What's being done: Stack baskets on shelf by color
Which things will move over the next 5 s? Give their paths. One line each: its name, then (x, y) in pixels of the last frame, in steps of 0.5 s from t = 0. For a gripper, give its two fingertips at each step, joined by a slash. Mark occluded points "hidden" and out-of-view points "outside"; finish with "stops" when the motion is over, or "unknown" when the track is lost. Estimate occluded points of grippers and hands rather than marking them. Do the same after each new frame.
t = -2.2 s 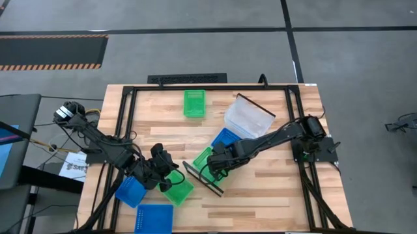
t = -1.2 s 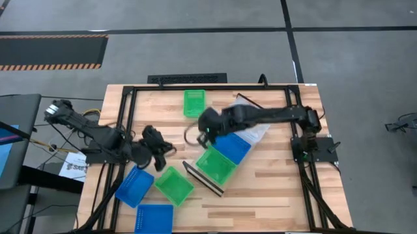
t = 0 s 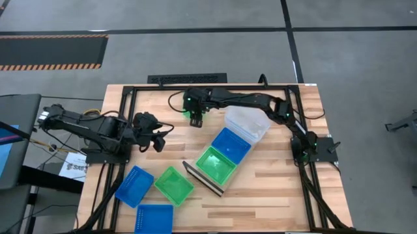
green plastic basket: (194, 103) (194, 103) (194, 103) (194, 103) (194, 103) (196, 94) (211, 126) (222, 147) (223, 156) (222, 161) (219, 159)
robot's left gripper: (163, 126)/(168, 132) (162, 124)/(168, 130) (162, 124)/(168, 130) (162, 124)/(168, 130) (162, 124)/(168, 130) (159, 121)/(164, 126) (157, 118)/(162, 123) (155, 113)/(161, 118) (154, 111)/(160, 115) stops
robot's right gripper: (190, 117)/(192, 108) (191, 118)/(192, 109) (194, 119)/(194, 111) (197, 117)/(197, 116) (196, 115)/(196, 115) (201, 100)/(201, 100) (229, 137)/(229, 137) (237, 158)/(237, 158) (239, 164)/(239, 164) (240, 171)/(240, 171) (234, 168)/(234, 168)

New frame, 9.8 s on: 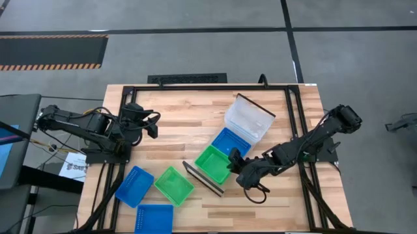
robot's left gripper: (153, 111)/(160, 115) (156, 114)/(162, 119) (156, 115)/(162, 119) (159, 119)/(164, 123) (163, 124)/(167, 128) (163, 129)/(167, 134) (159, 129)/(163, 135) stops
robot's right gripper: (230, 170)/(226, 166) (232, 175)/(227, 169) (227, 172)/(223, 166) (228, 162)/(225, 156) (200, 154)/(199, 144) (167, 189)/(164, 176) (169, 200)/(165, 188) (180, 207)/(174, 196) (182, 209)/(176, 200) (184, 208)/(177, 199) (188, 205)/(181, 197)

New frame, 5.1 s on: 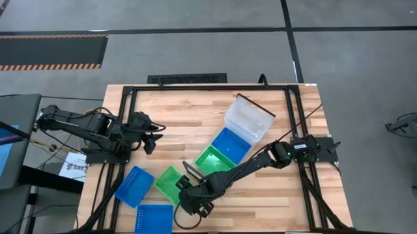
green plastic basket: (174, 186) (175, 186) (172, 184) (167, 175) (176, 159) (222, 150) (222, 152) (218, 158) (215, 162) stops
robot's left gripper: (159, 128)/(163, 135) (159, 128)/(163, 135) (158, 128)/(163, 134) (158, 128)/(163, 134) (156, 123)/(160, 129) (151, 116)/(156, 120) (150, 112)/(155, 117) (148, 109)/(154, 112) stops
robot's right gripper: (190, 204)/(183, 197) (187, 200)/(186, 198) (181, 195)/(181, 195) (172, 184)/(172, 184) (187, 167)/(187, 167) (230, 161)/(230, 161) (229, 165)/(229, 165) (233, 168)/(233, 168) (228, 174)/(228, 174) stops

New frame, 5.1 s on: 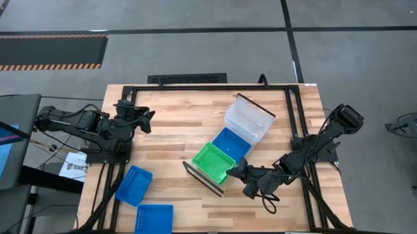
blue plastic basket: (134, 186) (134, 186) (134, 186) (134, 186) (134, 186) (136, 182) (150, 162) (164, 146) (167, 143) stops
robot's left gripper: (148, 108)/(154, 111) (148, 108)/(154, 111) (148, 108)/(154, 111) (158, 147)/(162, 152) (139, 169)/(142, 176) (132, 177)/(134, 181) (156, 157)/(156, 158) (182, 129)/(182, 129) (185, 121)/(185, 121) (144, 137)/(144, 137) (150, 151)/(150, 151)
robot's right gripper: (227, 172)/(227, 172) (228, 173)/(228, 173) (229, 175)/(227, 172) (230, 157)/(230, 150) (230, 150)/(233, 142) (230, 149)/(233, 141) (229, 142)/(232, 134) (222, 135)/(225, 127) (212, 118)/(215, 109) (213, 120)/(216, 112) (214, 121)/(217, 113)

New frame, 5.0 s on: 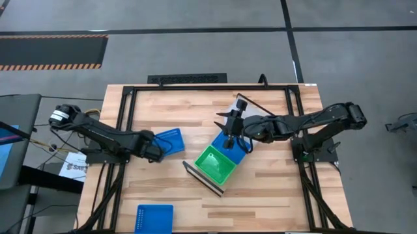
blue plastic basket: (167, 143) (181, 138) (186, 136) (187, 136) (188, 136) (194, 139) (196, 131) (196, 111) (197, 105) (189, 114) (182, 124)
robot's left gripper: (150, 151)/(150, 151) (170, 143)/(170, 143) (172, 142)/(172, 142) (172, 142)/(172, 142) (173, 140)/(173, 140) (173, 140)/(173, 140) (172, 139)/(172, 139) (173, 135)/(173, 135) (165, 128)/(165, 128) (161, 125)/(161, 125) (161, 124)/(161, 124)
robot's right gripper: (214, 121)/(217, 113) (207, 124)/(210, 116) (199, 126)/(203, 118) (197, 127)/(201, 119) (198, 131)/(203, 123) (199, 129)/(202, 125) (199, 122)/(199, 121) (201, 89)/(201, 89) (195, 94)/(195, 94) (193, 109)/(195, 108) (191, 117)/(196, 111)

